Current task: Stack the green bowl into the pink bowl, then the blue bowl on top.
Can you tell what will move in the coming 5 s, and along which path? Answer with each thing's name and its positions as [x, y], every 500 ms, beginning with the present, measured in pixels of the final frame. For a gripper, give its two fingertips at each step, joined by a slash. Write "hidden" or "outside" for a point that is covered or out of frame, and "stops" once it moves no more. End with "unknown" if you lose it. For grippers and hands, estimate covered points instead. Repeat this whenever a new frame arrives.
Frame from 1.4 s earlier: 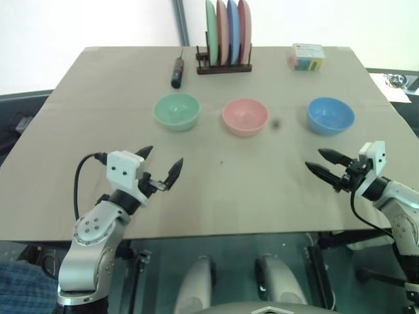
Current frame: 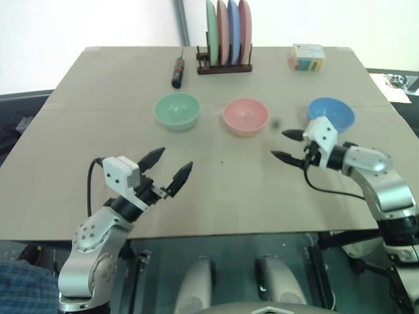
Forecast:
pink bowl: [245, 117] [245, 117] [245, 117] [245, 127] [245, 138] [245, 154] [248, 158] stops
green bowl: [177, 112] [177, 112] [177, 112] [177, 112] [177, 112] [177, 112] [177, 112] [175, 110] [173, 110] [209, 106] [248, 141]
left gripper: [165, 147]/[192, 162] [164, 154]/[192, 168] [160, 162]/[190, 175] [164, 160]/[192, 176] [168, 158]/[195, 177] [169, 150]/[195, 170] [159, 124]/[182, 142] [171, 119]/[192, 138] [179, 119]/[192, 129] [211, 120]/[218, 129] [251, 145]/[245, 159]
right gripper: [282, 132]/[271, 152] [256, 123]/[248, 143] [240, 123]/[235, 143] [245, 135]/[240, 153] [249, 148]/[245, 163] [251, 150]/[253, 179] [277, 120]/[267, 148] [291, 100]/[275, 127] [294, 96]/[277, 123] [293, 98]/[276, 125] [291, 99]/[275, 126]

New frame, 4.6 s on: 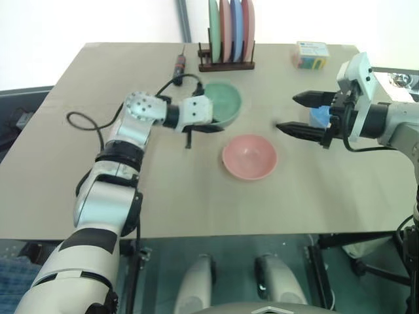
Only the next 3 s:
green bowl: [218, 105] [256, 150] [246, 155] stops
blue bowl: [331, 116] [331, 116] [331, 116] [331, 116] [333, 114] [286, 98] [251, 96]
left gripper: [219, 121]/[225, 130] [259, 150]/[251, 166] [249, 109]/[251, 145] [196, 117]/[205, 147] [150, 129]/[166, 152] [156, 128]/[171, 152] [160, 126]/[174, 150]
right gripper: [292, 98]/[276, 126] [291, 99]/[275, 126] [310, 107]/[291, 129] [316, 115]/[304, 131] [320, 122]/[315, 132] [289, 108]/[273, 122] [265, 107]/[242, 125]

